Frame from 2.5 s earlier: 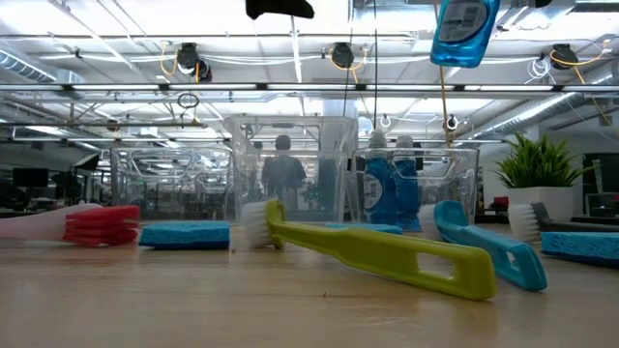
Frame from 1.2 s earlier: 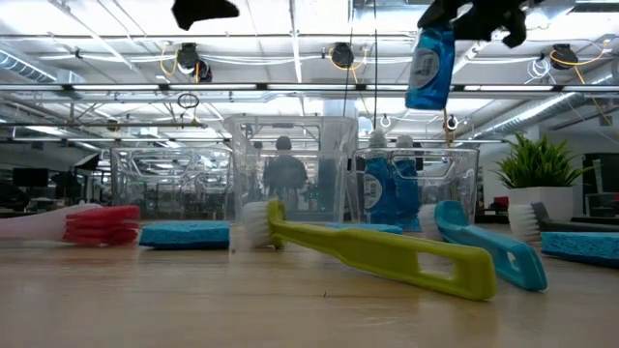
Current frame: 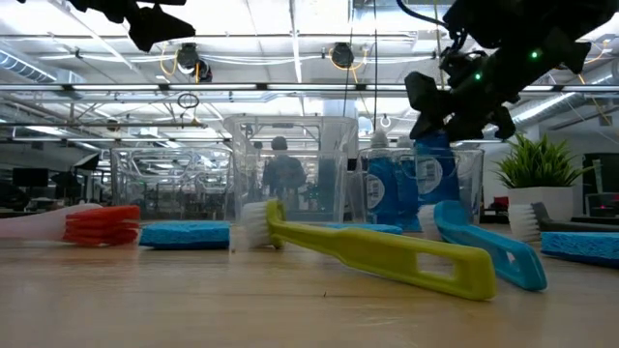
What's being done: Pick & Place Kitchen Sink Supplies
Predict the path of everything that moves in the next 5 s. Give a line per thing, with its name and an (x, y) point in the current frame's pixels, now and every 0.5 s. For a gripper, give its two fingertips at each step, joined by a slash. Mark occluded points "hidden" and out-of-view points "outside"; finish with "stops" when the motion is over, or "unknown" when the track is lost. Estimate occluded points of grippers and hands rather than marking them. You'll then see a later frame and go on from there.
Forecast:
blue dish soap bottle: (436, 165) (437, 174) (437, 179) stops
robot's left gripper: (196, 30)/(185, 1) (186, 29)/outside (186, 29)/outside (185, 32)/(173, 2) (185, 32)/(172, 3) (185, 32)/(172, 2) (187, 26)/outside (170, 25)/outside (103, 27)/outside outside outside
robot's right gripper: (414, 134)/(429, 139) (415, 144)/(431, 148) (412, 146)/(429, 151) (410, 142)/(431, 148) (406, 110)/(426, 118) (413, 60)/(426, 69) (434, 34)/(434, 36) (453, 28)/(452, 28) (470, 33)/(470, 33) (492, 28)/(492, 28) (489, 43)/(489, 43)

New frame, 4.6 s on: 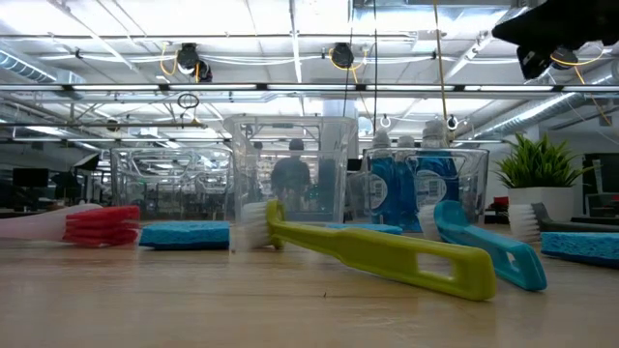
robot's left gripper: outside outside outside outside outside outside outside outside outside outside (54, 22)/(63, 1)

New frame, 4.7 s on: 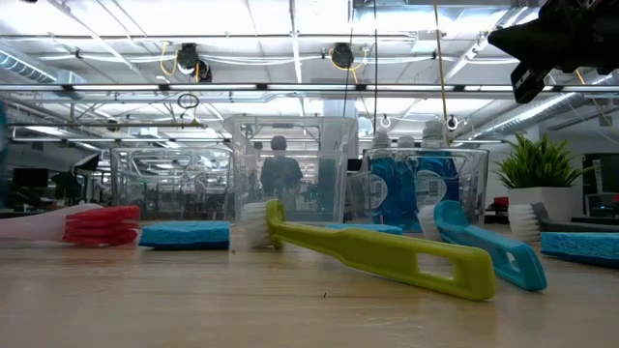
blue dish soap bottle: (1, 135) (130, 29) (251, 16) (303, 34) (330, 35) (333, 30) (338, 31) (344, 33) (349, 34) (355, 29) (353, 30)
robot's left gripper: outside outside outside (286, 15)/outside (293, 14)/outside (296, 9)/outside (299, 3)/outside (299, 4)/outside (312, 12)/outside (315, 7)/outside (314, 14)/outside
robot's right gripper: (489, 39)/(489, 39) (488, 25)/(488, 25) (481, 15)/(480, 16) outside/(436, 3) outside/(393, 13) outside/(364, 5) outside/(338, 3) outside/(319, 6) outside/(315, 16) outside/(321, 13) outside/(322, 11)

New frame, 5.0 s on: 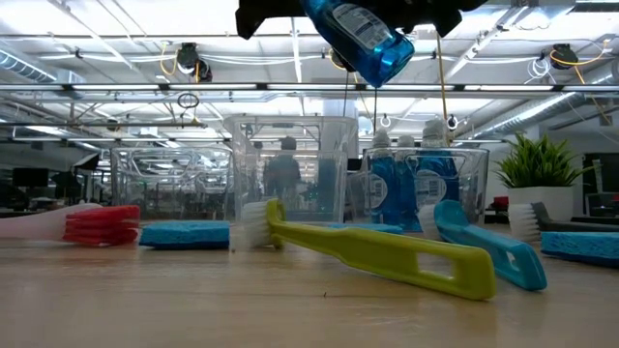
blue dish soap bottle: (353, 30) (353, 35) (352, 40) (390, 24) (427, 35) (441, 53) (420, 74) (400, 94) (401, 112) (402, 125) (401, 136)
robot's left gripper: (314, 14)/outside (307, 8)/outside outside (244, 5)/outside (243, 8)/outside (252, 3)/outside (253, 5)/outside (252, 7)/outside (252, 12)/outside (253, 13)/outside (253, 19)/outside
robot's right gripper: outside/(322, 11) outside/(321, 13) (326, 13)/(322, 27) (370, 3)/(370, 12) outside/(412, 10) (434, 31)/(432, 41) (417, 60)/(417, 68) (388, 75)/(391, 82) (388, 90)/(392, 96) (387, 107)/(392, 111) (385, 117)/(390, 122)

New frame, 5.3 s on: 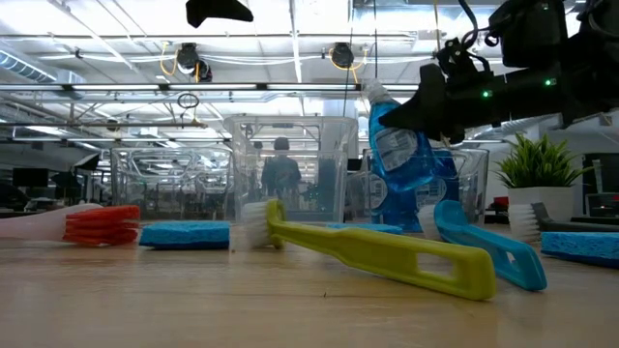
blue dish soap bottle: (399, 140) (396, 143) (391, 143) (395, 154) (406, 171) stops
robot's left gripper: (254, 18)/outside (254, 18)/outside (254, 19)/outside (253, 19)/outside (253, 19)/outside (253, 18)/outside (253, 9)/outside outside outside (210, 1)/outside (34, 85)/(70, 54)
robot's right gripper: (382, 120)/(387, 125) (379, 120)/(387, 128) (378, 117)/(384, 126) (377, 114)/(385, 123) (377, 106)/(384, 116) (395, 43)/(400, 55) (434, 10)/(434, 16) outside outside outside outside

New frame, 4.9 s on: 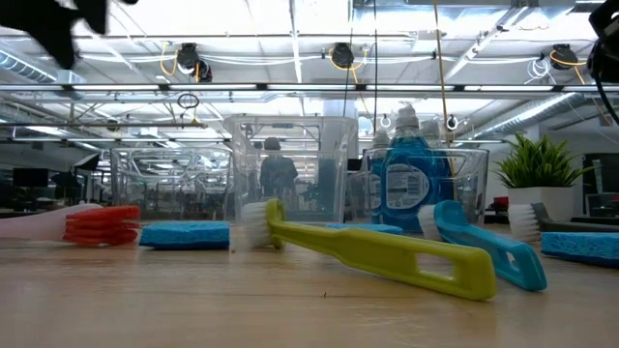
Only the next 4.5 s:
pink dish wand with red head: (56, 225) (56, 225) (56, 225) (60, 226) (70, 227) (73, 186) (73, 115) (63, 49) (17, 1) hidden
blue sponge: (185, 235) (185, 235) (185, 235) (186, 235) (189, 236) (201, 236) (218, 237) (231, 237) stops
lime green dish brush: (368, 250) (368, 250) (368, 250) (368, 250) (368, 250) (394, 252) (437, 254) (471, 256) stops
blue sponge: (364, 235) (364, 235) (364, 235) (364, 235) (364, 235) (369, 235) (379, 236) (387, 237) stops
robot's left gripper: (74, 76)/(103, 42) outside/(16, 86) outside/(32, 110) outside outside outside outside (82, 57)/(84, 53) outside outside

